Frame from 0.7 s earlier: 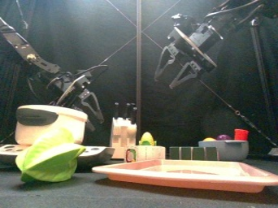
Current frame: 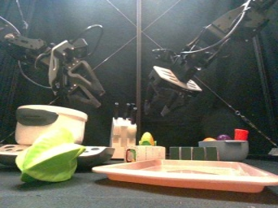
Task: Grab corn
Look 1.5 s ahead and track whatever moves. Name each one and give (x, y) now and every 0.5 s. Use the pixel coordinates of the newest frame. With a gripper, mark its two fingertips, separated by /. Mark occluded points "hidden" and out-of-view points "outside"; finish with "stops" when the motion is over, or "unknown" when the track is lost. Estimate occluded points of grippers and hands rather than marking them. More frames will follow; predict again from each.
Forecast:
robot's left gripper: (96, 97)/(99, 82) (95, 93)/(96, 77) stops
robot's right gripper: (148, 105)/(165, 108) (141, 124)/(158, 126) (141, 135)/(159, 137) (143, 136)/(159, 139)

